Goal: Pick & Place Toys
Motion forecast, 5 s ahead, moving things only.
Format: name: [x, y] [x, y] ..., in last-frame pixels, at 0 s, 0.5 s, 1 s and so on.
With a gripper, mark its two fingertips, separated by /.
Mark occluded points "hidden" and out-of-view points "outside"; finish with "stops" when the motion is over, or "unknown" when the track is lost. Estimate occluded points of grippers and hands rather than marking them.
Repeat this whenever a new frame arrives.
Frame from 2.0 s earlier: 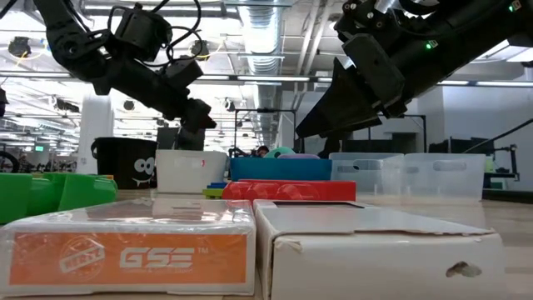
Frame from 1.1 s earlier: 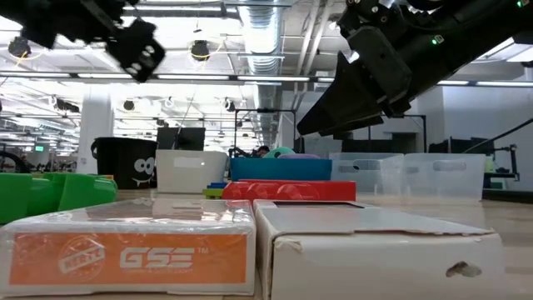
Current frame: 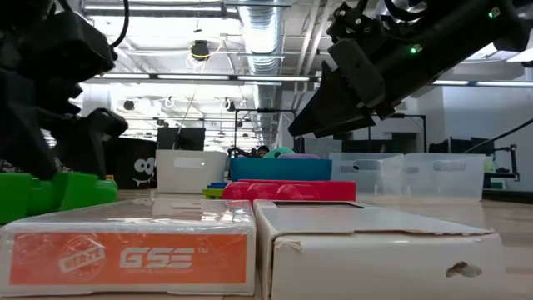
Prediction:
green toy block: [87, 192] [101, 186] [124, 180] [164, 154] [203, 127] [198, 165] hidden hidden hidden hidden hidden
robot's left gripper: [104, 183]/[60, 178] [126, 194]/[99, 194] [130, 190]/[117, 188] [191, 131]/[192, 134] [210, 118]/[217, 121] [205, 129]/[219, 130] [222, 105]/[217, 90] [164, 112]/[157, 80] [128, 117]/[134, 102] [79, 120]/[89, 108] [90, 88]/[95, 83]
robot's right gripper: [291, 132]/[314, 135] [291, 132]/[314, 135] [291, 131]/[314, 135] [291, 131]/[314, 136] [291, 131]/[314, 136] [291, 132]/[314, 137] [291, 132]/[314, 137] [291, 132]/[314, 138] [292, 134]/[312, 140] [293, 137]/[311, 143] [288, 139]/[307, 144]

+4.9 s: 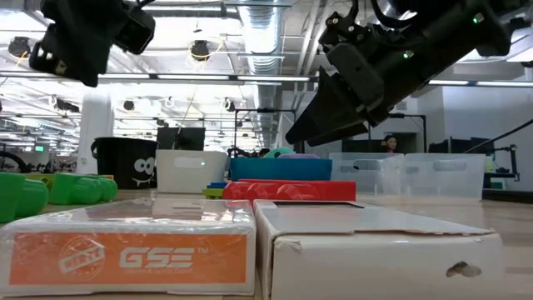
green toy block: [83, 189] [83, 189] [83, 189] [83, 189] [83, 189] [84, 189] [89, 190] [106, 165] [125, 134] [148, 126] [172, 123]
robot's left gripper: [94, 86]/[100, 77] [112, 90]/[114, 87] [122, 86]/[126, 82] [98, 96]/[114, 81] [73, 145]/[106, 133] [81, 178]/[117, 167] [92, 201]/[124, 189] [102, 193]/[113, 187] [143, 146]/[144, 144] [195, 68]/[196, 67] [195, 90]/[196, 90]

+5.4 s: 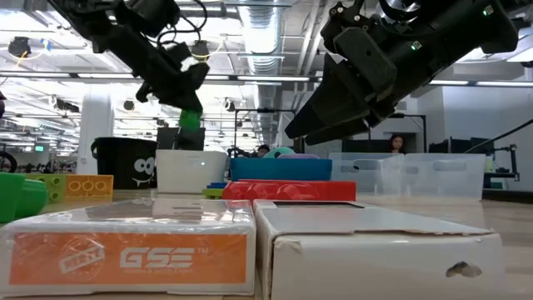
long green toy block: [12, 197] [12, 197] [12, 197] [12, 197] [12, 197] [12, 197] [5, 198] [0, 199] [10, 189] [33, 161] [57, 134]
robot's left gripper: [198, 111]/[202, 110] [202, 128]/[210, 127] [220, 112]/[224, 99] [179, 107]/[169, 86] [89, 125]/[47, 108] [63, 147]/[15, 137] [7, 183]/outside outside outside outside [21, 174]/outside

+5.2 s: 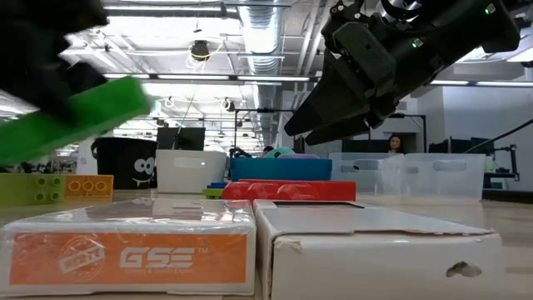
long green toy block: [67, 122] [174, 71] [192, 101] [202, 109] hidden hidden hidden hidden hidden hidden hidden
red toy block: [289, 197] [289, 197] [289, 197] [289, 197] [289, 197] [289, 197] [289, 197] [289, 197] [289, 197] [248, 197] [250, 199]
white cardboard box: [376, 251] [376, 251] [376, 251] [376, 251] [376, 251] [376, 251] [376, 251] [376, 251] [376, 251] [378, 252] [390, 253]
robot's left gripper: [109, 131]/[89, 126] [173, 72]/[183, 73] [188, 106]/[199, 103] [199, 109]/[212, 102] [211, 118]/[223, 108] [226, 57]/[212, 34] [219, 41]/[203, 23] [229, 55]/[227, 46] [228, 58]/[225, 50] [226, 56]/[224, 46] [221, 58]/[217, 47]
robot's right gripper: [287, 131]/[305, 143] [287, 131]/[305, 143] [286, 130]/[305, 142] [286, 129]/[305, 142] [286, 129]/[305, 142] [283, 122]/[306, 144] [285, 125]/[307, 156] [295, 116]/[326, 145] [295, 130]/[326, 164] [257, 190]/[296, 196] [246, 214]/[284, 213]

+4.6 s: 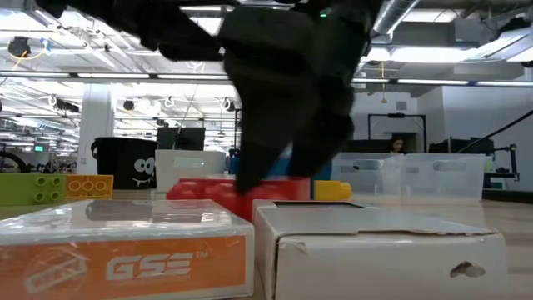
red toy block: [238, 197] [253, 200] [268, 186] [282, 169] [280, 130] [269, 78] [259, 40] [253, 51] [248, 50] [245, 54] [242, 68]
white cardboard box: [379, 252] [393, 254] stops
robot's left gripper: [224, 57]/[221, 47] [221, 58]/[217, 47] [221, 58]/[217, 47] [220, 60]/[220, 51] [196, 38]/[203, 32] [171, 37]/[165, 6] [186, 58]/[188, 23] [204, 53]/[202, 11] [221, 63]/[224, 22] [234, 59]/[238, 30] [235, 48]/[235, 28]
robot's right gripper: [243, 187]/[285, 194] [255, 222]/[289, 218] [267, 224]/[289, 217] [285, 194]/[298, 184] [305, 161]/[312, 145] [292, 84]/[303, 77] [259, 59]/[271, 54] [256, 71]/[268, 63] [248, 68]/[260, 60] stops

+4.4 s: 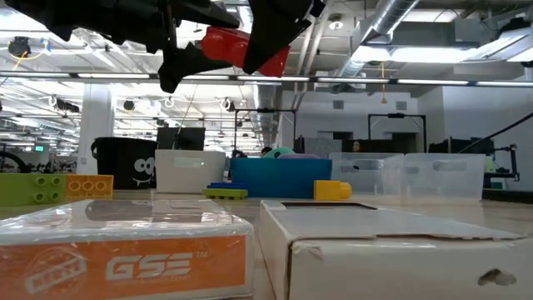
red toy block: [246, 52] [242, 66] [239, 79] [236, 93] [232, 108] [221, 124] [207, 141] [192, 158] [187, 165] stops
robot's left gripper: [234, 62]/[239, 28] [235, 49]/[236, 28] [235, 48]/[235, 28] [229, 79]/[231, 65] [227, 99]/[232, 93] [210, 86]/[217, 84] [196, 106]/[204, 106] [176, 131]/[187, 131] [184, 133]/[200, 127] [217, 107]/[225, 89] [235, 97]/[237, 74]
robot's right gripper: [247, 68]/[259, 61] [247, 70]/[259, 62] [245, 67]/[259, 59] [233, 45]/[260, 30] [281, 36]/[306, 17] [307, 102]/[335, 81] [159, 54]/[190, 84] outside/[206, 0] outside/[214, 26] [325, 25]/[330, 49] [385, 127]/[380, 135]

